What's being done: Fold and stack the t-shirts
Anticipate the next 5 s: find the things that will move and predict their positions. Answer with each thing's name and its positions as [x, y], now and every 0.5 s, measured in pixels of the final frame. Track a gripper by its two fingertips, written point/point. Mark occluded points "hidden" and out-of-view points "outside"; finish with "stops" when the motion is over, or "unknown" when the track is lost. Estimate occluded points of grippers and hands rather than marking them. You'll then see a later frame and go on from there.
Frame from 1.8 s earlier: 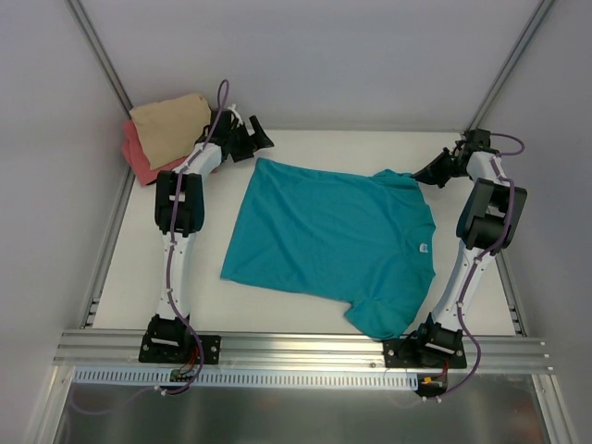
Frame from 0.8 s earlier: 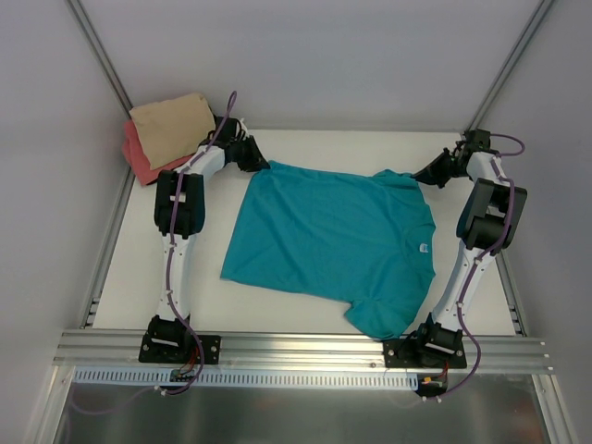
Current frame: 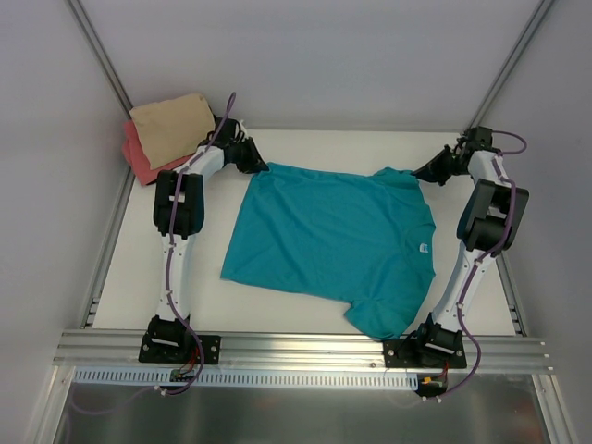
teal t-shirt: [334, 240] [335, 238] [334, 249] [333, 254] stops
robot's left gripper: [266, 169]/[268, 169] [261, 160]/[263, 159] [263, 181]/[265, 180] [262, 178]/[265, 177] [262, 179]/[264, 178] [261, 182]/[264, 181] stops
robot's right gripper: [412, 175]/[412, 175] [414, 170]/[414, 170] [408, 199]/[408, 199] [405, 224]/[405, 224] [398, 235]/[419, 256] [391, 224]/[409, 246] [369, 227]/[379, 238] [369, 227]/[382, 240] [370, 237]/[382, 249] [371, 239]/[382, 248] [379, 238]/[379, 238]

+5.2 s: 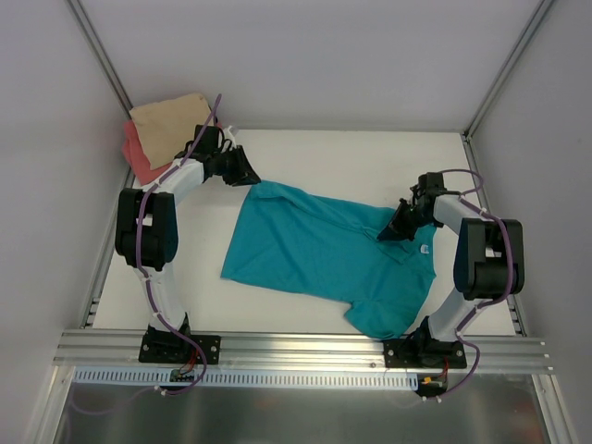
robot's right gripper: [379, 237]/[379, 237] [380, 227]/[380, 227] [361, 237]/[383, 254] [368, 247]/[393, 261] [369, 235]/[393, 249] [366, 218]/[390, 233] [343, 226]/[367, 240] [343, 242]/[368, 254] [379, 220]/[408, 231] [405, 224]/[429, 235] [415, 238]/[415, 238]

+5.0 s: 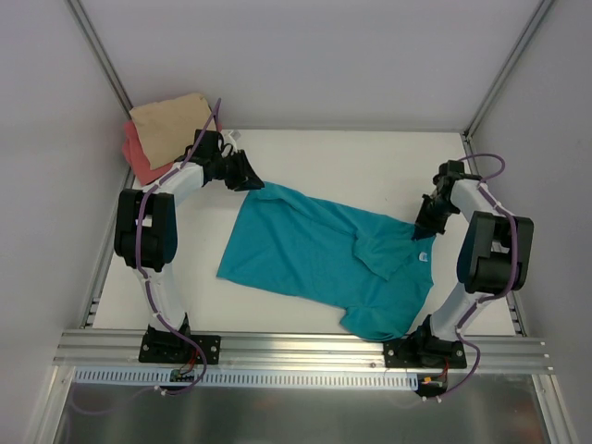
robot's left gripper: [260, 186]/[263, 184] [257, 185]/[260, 183] [254, 184]/[256, 182] [255, 186]/[258, 184] [248, 193]/[254, 190] [244, 193]/[250, 189] [247, 196]/[253, 192] [257, 193]/[258, 193] [256, 195]/[257, 194] [251, 189]/[251, 189] [250, 187]/[250, 187]
robot's right gripper: [415, 238]/[415, 238] [417, 220]/[417, 220] [404, 213]/[431, 226] [412, 203]/[440, 216] [412, 204]/[440, 218] [412, 205]/[441, 218] [414, 205]/[442, 219] [415, 203]/[443, 217] [414, 207]/[442, 222] stops

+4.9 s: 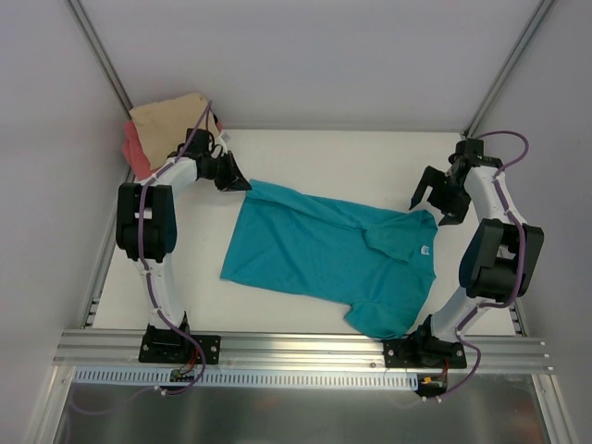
teal t-shirt: [333, 255] [333, 255] [333, 256] [333, 257] [333, 257] [333, 257] [334, 254] [335, 234] [337, 209] [334, 205] [334, 204]
robot's left gripper: [250, 187]/[250, 187] [249, 193]/[249, 193] [247, 200]/[248, 200] [231, 222]/[253, 212] [254, 205]/[275, 196] [259, 228]/[280, 216] [265, 226]/[286, 215] [263, 215]/[284, 202] [259, 197]/[278, 183] [254, 194]/[274, 181] [241, 225]/[263, 214]
robot's right gripper: [412, 208]/[439, 223] [411, 208]/[439, 224] [411, 210]/[439, 225] [412, 210]/[440, 225] [379, 245]/[406, 259] [376, 262]/[402, 276] [375, 258]/[401, 273] [375, 223]/[401, 236] [380, 201]/[404, 214] [385, 207]/[410, 221] [384, 270]/[410, 285]

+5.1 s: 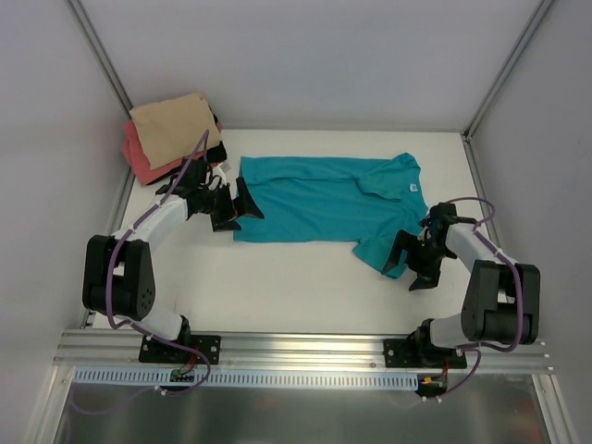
teal t-shirt: [334, 204] [334, 204] [334, 204] [334, 203] [333, 202] [332, 201] [330, 195] [329, 190] [327, 185] stops
robot's left gripper: [241, 227]/[263, 215] [241, 217]/[263, 206] [233, 220]/[257, 213] [233, 242]/[256, 232] [246, 240]/[247, 239] [239, 223]/[240, 223] [242, 200]/[242, 200] [243, 186]/[244, 186] [245, 173]/[245, 173] [232, 183]/[255, 170] [228, 190]/[251, 177]
robot's right gripper: [383, 272]/[409, 287] [390, 272]/[394, 275] [392, 268]/[392, 268] [396, 260]/[396, 260] [397, 261]/[397, 261] [399, 252]/[399, 252] [408, 216]/[408, 216] [408, 187]/[408, 187] [402, 170]/[402, 170] [384, 161]/[404, 178] [375, 165]/[394, 183]

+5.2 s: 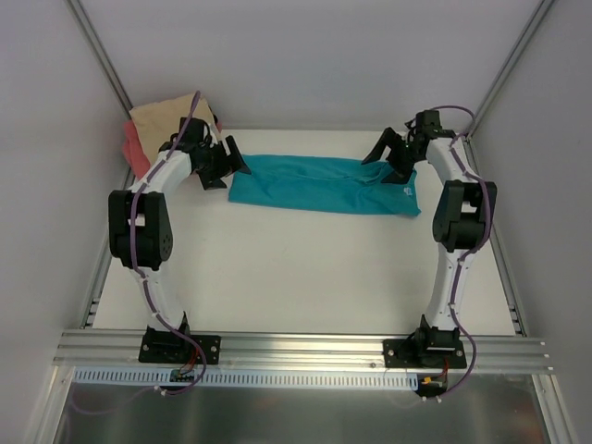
robot's left gripper: [227, 185]/[250, 172] [226, 181]/[250, 168] [228, 181]/[251, 168] [230, 183]/[253, 170] [233, 184]/[256, 171] [234, 186]/[257, 174] [235, 187]/[258, 175] [234, 187]/[258, 174] [239, 190]/[262, 177] [231, 167]/[256, 159] [233, 175]/[254, 169]
robot's right gripper: [364, 164]/[383, 181] [354, 169]/[371, 187] [353, 145]/[368, 164] [370, 132]/[381, 153] [372, 134]/[384, 154] [354, 155]/[368, 175] [349, 147]/[363, 166] [350, 128]/[363, 146] [352, 148]/[367, 166] [353, 153]/[369, 170] [357, 156]/[374, 174]

